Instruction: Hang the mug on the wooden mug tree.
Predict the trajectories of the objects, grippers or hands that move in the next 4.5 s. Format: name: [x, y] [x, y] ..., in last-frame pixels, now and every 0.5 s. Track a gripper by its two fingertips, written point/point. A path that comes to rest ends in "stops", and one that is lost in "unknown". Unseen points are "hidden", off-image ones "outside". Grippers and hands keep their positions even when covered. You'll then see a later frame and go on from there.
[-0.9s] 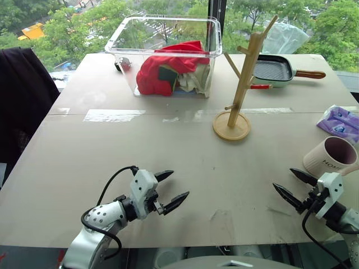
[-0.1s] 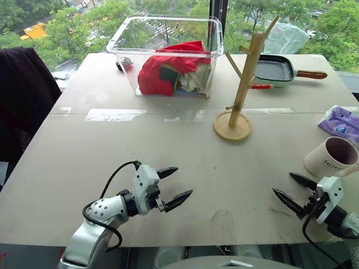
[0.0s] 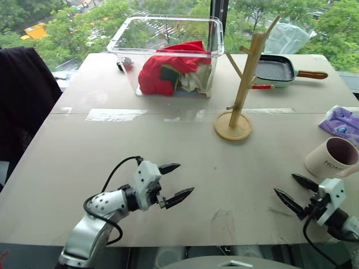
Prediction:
pale pink mug: [329, 155] [329, 155] [329, 155] [329, 155] [328, 154] [316, 145] [298, 125] [276, 108] [253, 107] [255, 108]
left gripper: [181, 164]/[195, 188] [210, 151]/[219, 180] [223, 144]/[232, 177] [225, 142]/[235, 175] [224, 142]/[234, 175] [214, 139]/[228, 167] [202, 131]/[221, 156] [196, 125]/[218, 149] [195, 125]/[217, 148] [179, 144]/[199, 163]
right gripper: [274, 188]/[291, 174] [334, 187]/[348, 175] [346, 177]/[358, 166] [339, 172]/[358, 159] [332, 166]/[344, 160] [324, 149]/[330, 144] [305, 114]/[308, 110] [278, 90]/[279, 86] [259, 94]/[261, 71] [285, 132]/[296, 110]

